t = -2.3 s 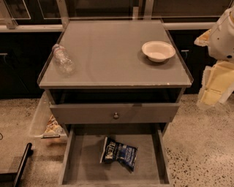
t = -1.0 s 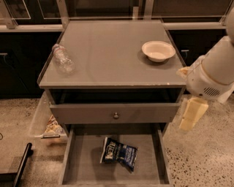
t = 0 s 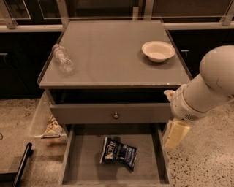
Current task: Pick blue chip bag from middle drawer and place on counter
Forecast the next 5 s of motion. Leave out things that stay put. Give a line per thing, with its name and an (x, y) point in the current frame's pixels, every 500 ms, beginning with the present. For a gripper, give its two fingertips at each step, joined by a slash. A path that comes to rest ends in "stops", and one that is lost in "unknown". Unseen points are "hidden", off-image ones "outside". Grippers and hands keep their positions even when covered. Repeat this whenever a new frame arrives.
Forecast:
robot gripper: (165, 150)/(164, 92) (157, 155)/(158, 102) (151, 159)/(154, 108) (146, 162)/(150, 113) (140, 166)/(144, 120) (134, 171)/(139, 126) (126, 175)/(130, 132) (122, 175)/(125, 134) (121, 175)/(123, 134) (121, 174)/(123, 135) (121, 174)/(123, 136)

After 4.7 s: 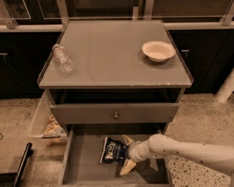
blue chip bag: (119, 154) (119, 154) (119, 154) (118, 154) (118, 153) (119, 152) (120, 151) (123, 147) (125, 140) (125, 135) (125, 133)
robot gripper: (121, 174)/(123, 136) (121, 174)/(123, 137) (120, 171)/(123, 139) (119, 166)/(121, 143) (118, 160)/(120, 147) (119, 158)/(120, 146) (121, 158)/(122, 144) (124, 154)/(125, 140) (126, 148)/(126, 133) (127, 142)/(126, 127) (126, 140)/(125, 125)

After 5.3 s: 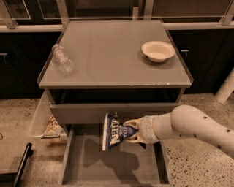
blue chip bag: (124, 132) (123, 119) (119, 106) (115, 92) (110, 78) (105, 52) (106, 39) (111, 37) (114, 44) (118, 51) (119, 54)
robot gripper: (126, 140)/(124, 124) (124, 127)/(121, 110) (121, 114)/(117, 95) (118, 99)/(112, 80) (114, 85)/(107, 65) (109, 60)/(103, 40) (109, 47)/(105, 28) (112, 46)/(110, 27) (116, 52)/(115, 35) (120, 58)/(119, 42) (120, 61)/(120, 45)

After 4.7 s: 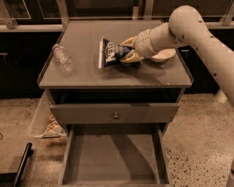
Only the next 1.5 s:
robot gripper: (121, 61)/(120, 45) (121, 61)/(120, 45) (121, 65)/(120, 44) (121, 69)/(120, 43)

